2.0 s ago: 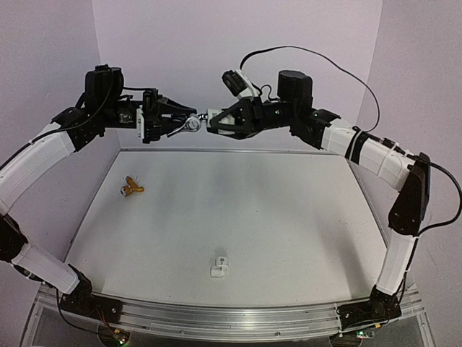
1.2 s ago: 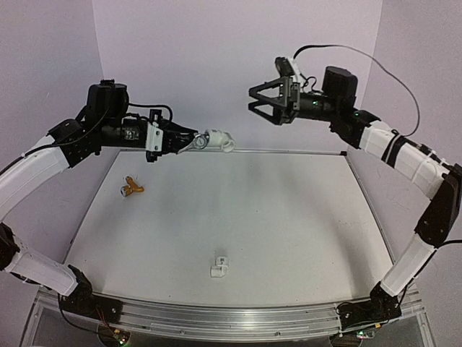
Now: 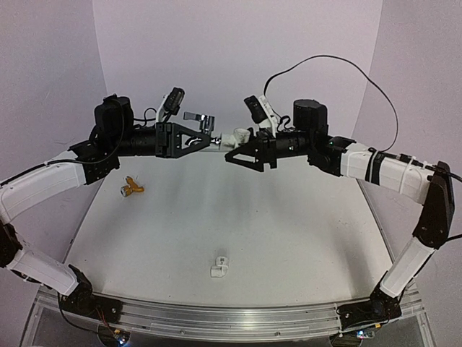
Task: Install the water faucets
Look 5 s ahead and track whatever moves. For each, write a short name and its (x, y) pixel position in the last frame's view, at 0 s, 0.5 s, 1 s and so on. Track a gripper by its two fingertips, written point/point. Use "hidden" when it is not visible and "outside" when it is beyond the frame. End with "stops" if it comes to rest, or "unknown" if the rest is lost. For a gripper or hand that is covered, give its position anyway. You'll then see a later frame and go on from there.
chrome faucet: (203, 131) (202, 130) (199, 128) (194, 133) (189, 142) (195, 122) (202, 129) (205, 133) (205, 134) (214, 148) (269, 156)
white elbow pipe fitting: (235, 140) (235, 139) (230, 132) (223, 129) (215, 129) (219, 125) (228, 144) (233, 149) (233, 150) (239, 164) (282, 166)
robot's left gripper: (209, 141)/(209, 140) (208, 141)/(208, 140) (207, 138)/(206, 143) (196, 112)/(194, 120) (191, 131)/(189, 139) (196, 116)/(197, 124) (207, 140)/(207, 140) (210, 141)/(210, 140) (210, 142)/(210, 142) (199, 150)/(202, 151) (174, 156)/(188, 149)
robot's right gripper: (227, 157)/(225, 147) (228, 146)/(225, 142) (227, 142)/(224, 143) (215, 111)/(210, 119) (211, 128)/(207, 139) (259, 120)/(256, 124) (240, 153)/(238, 140) (224, 160)/(224, 153) (223, 158)/(223, 154) (228, 170)/(231, 168) (274, 168)/(279, 170)

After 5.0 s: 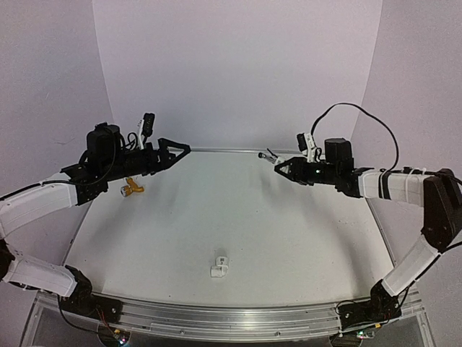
chrome faucet: (269, 156) (282, 174) (283, 180) (286, 180) stops
white elbow pipe fitting: (282, 166) (291, 182) (291, 191) (293, 192) (293, 192) (293, 192) (293, 192) (293, 192) (293, 192) hidden (293, 192)
white elbow pipe fitting: (219, 267) (219, 267) (219, 267) (219, 267) (219, 267) (219, 267) (219, 267) (219, 267) (217, 256) (228, 225) (230, 220)
robot's left gripper: (175, 157)/(189, 149) (180, 166)/(194, 157) (181, 166)/(194, 157) (181, 167)/(194, 157) (179, 177)/(193, 168) (194, 225)/(208, 220) (209, 270)/(229, 272) (211, 264)/(230, 268) (212, 252)/(225, 252) (229, 218)/(233, 208) (232, 221)/(232, 209)
robot's right gripper: (276, 168)/(281, 171) (289, 185)/(296, 187) (286, 187)/(289, 194) (295, 186)/(306, 203) (282, 201)/(301, 207) (254, 224)/(272, 225) (253, 221)/(271, 223) (254, 221)/(272, 222) (254, 226)/(273, 226) (231, 229)/(248, 224) (228, 217)/(237, 215)

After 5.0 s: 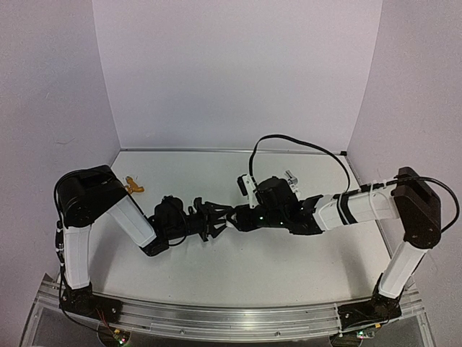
white elbow pipe fitting: (230, 220) (229, 220) (235, 219) (257, 216) (279, 234) (282, 236) stops
yellow faucet: (131, 187) (131, 187) (131, 187) (131, 187) hidden hidden hidden (131, 187) (131, 187) (143, 188) (164, 189)
robot's left gripper: (231, 221)/(232, 209) (229, 221)/(230, 210) (231, 226)/(232, 205) (193, 212)/(197, 193) (170, 185)/(185, 173) (165, 191)/(183, 183) (140, 184)/(166, 174) (118, 180)/(141, 170) (120, 190)/(141, 181) (120, 193)/(138, 187) (124, 193)/(142, 189)
robot's right gripper: (228, 217)/(237, 215) (225, 218)/(234, 217) (226, 217)/(234, 216) (258, 215)/(266, 213) (277, 237)/(285, 233) (270, 234)/(292, 223) (270, 209)/(295, 201) (275, 211)/(299, 203) (278, 209)/(302, 200) (276, 207)/(300, 199) (275, 205)/(299, 198)

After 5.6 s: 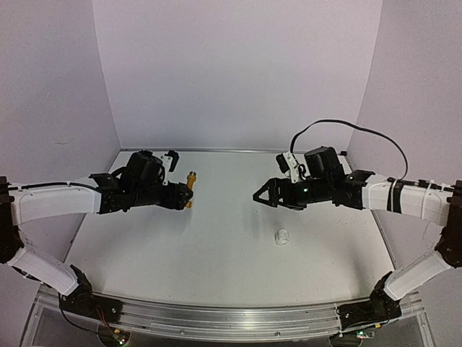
yellow faucet: (188, 190) (204, 207) (220, 223) (227, 227) (234, 207) (236, 193) (236, 192) (235, 192) (218, 195) (205, 197) (198, 193)
robot's left gripper: (171, 190)/(192, 195) (211, 217)/(228, 232) (213, 220)/(229, 237) (212, 215)/(232, 233) (195, 184)/(208, 178) (236, 205)/(237, 198) (241, 197)/(242, 193) (242, 195)/(243, 192) (218, 201)/(221, 199) (204, 201)/(209, 200) (201, 199)/(206, 199)
robot's right gripper: (254, 198)/(273, 201) (237, 201)/(248, 210) (232, 217)/(237, 222) (233, 217)/(235, 220) (246, 193)/(247, 194) (249, 183)/(250, 185) (248, 184)/(248, 186) (247, 185)/(248, 187) (254, 203)/(273, 204) (268, 210)/(293, 209) (274, 237)/(297, 234)

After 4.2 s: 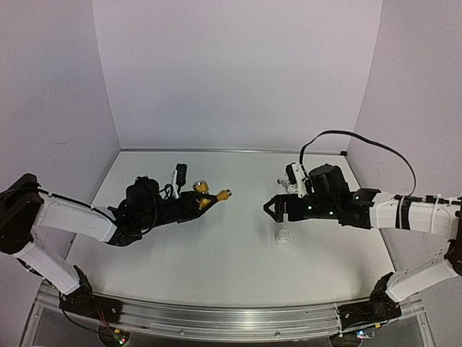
white elbow pipe fitting: (282, 236) (282, 236) (282, 236) (281, 236) (280, 209) (278, 190) (275, 192) (270, 196) (267, 197) (261, 197) (262, 187)
yellow faucet: (209, 197) (202, 198) (197, 193) (195, 195) (200, 190) (210, 187) (227, 189) (228, 191) (226, 187) (226, 181) (220, 184)
robot's left gripper: (212, 201)/(215, 199) (203, 204)/(209, 203) (198, 196)/(203, 195) (197, 200)/(202, 199) (199, 203)/(204, 202) (209, 191)/(212, 191) (231, 195)/(231, 194) (233, 198)/(232, 196) (232, 193)/(231, 192) (234, 183)/(233, 182) (229, 186)/(229, 185)
robot's right gripper: (264, 208)/(287, 205) (268, 221)/(294, 219) (272, 238)/(292, 235) (275, 237)/(285, 235) (270, 223)/(280, 221) (273, 190)/(282, 188) (269, 193)/(273, 188) (266, 201)/(266, 191) (262, 203)/(261, 194) (258, 197)/(257, 189) (259, 187)/(258, 183)

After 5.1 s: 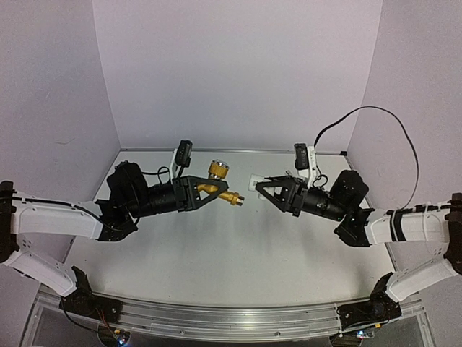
white elbow pipe fitting: (262, 186) (273, 229) (267, 242) stops
yellow faucet: (219, 185) (201, 192) (203, 193) (205, 192) (208, 192) (211, 191) (213, 192) (214, 195) (214, 198) (188, 187) (185, 189)
robot's left gripper: (225, 186)/(225, 185) (202, 195)/(206, 193) (203, 196)/(208, 194) (206, 194)/(211, 192) (213, 182)/(216, 179) (215, 183)/(218, 179) (212, 201)/(213, 195) (220, 207)/(222, 202) (222, 206)/(223, 204) (190, 194)/(195, 193) (188, 196)/(192, 195)
robot's right gripper: (258, 184)/(259, 181) (264, 227)/(273, 224) (263, 243)/(272, 239) (242, 218)/(260, 212) (219, 198)/(224, 196) (218, 193)/(219, 193) (228, 207)/(228, 205) (228, 208)/(229, 206) (229, 209)/(230, 207) (245, 210)/(263, 208) (257, 246)/(279, 240)

